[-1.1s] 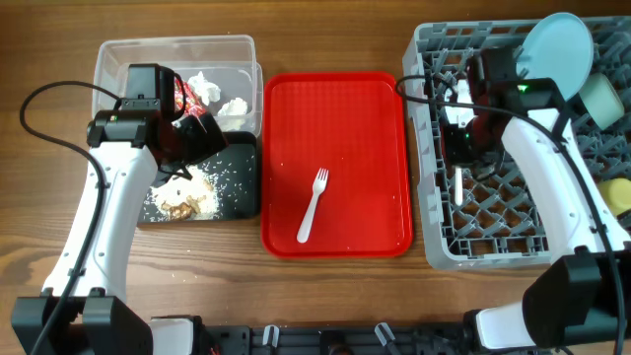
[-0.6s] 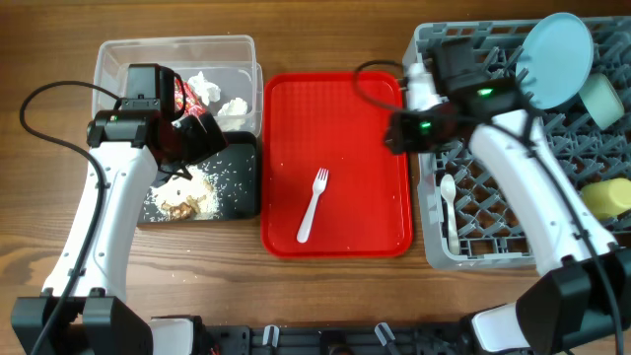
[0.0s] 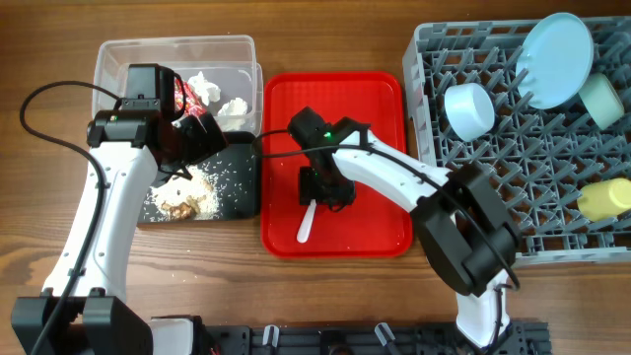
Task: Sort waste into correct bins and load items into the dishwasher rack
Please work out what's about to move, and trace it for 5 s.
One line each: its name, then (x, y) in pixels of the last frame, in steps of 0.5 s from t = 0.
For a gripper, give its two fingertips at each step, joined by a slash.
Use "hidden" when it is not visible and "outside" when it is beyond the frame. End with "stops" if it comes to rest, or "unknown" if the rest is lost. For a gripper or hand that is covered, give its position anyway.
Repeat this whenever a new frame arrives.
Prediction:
white plastic fork: (313, 205) (353, 198) (447, 160) (448, 179) (450, 191) stops
robot's left gripper: (176, 167)/(220, 142) (176, 167)/(220, 142) (176, 167)/(220, 142) (176, 166)/(220, 141) (209, 169)/(254, 161) (188, 196)/(240, 193) (185, 196)/(238, 193) (185, 197)/(238, 193) (185, 197)/(238, 194) (185, 197)/(238, 193) (174, 196)/(223, 193)
robot's right gripper: (307, 199)/(333, 199) (354, 188)/(356, 188) (439, 141)/(443, 141) (447, 157)/(465, 156) (415, 123)/(463, 121) (429, 184)/(483, 177) (424, 183)/(474, 179) (438, 183)/(497, 168) (439, 189)/(494, 181) stops

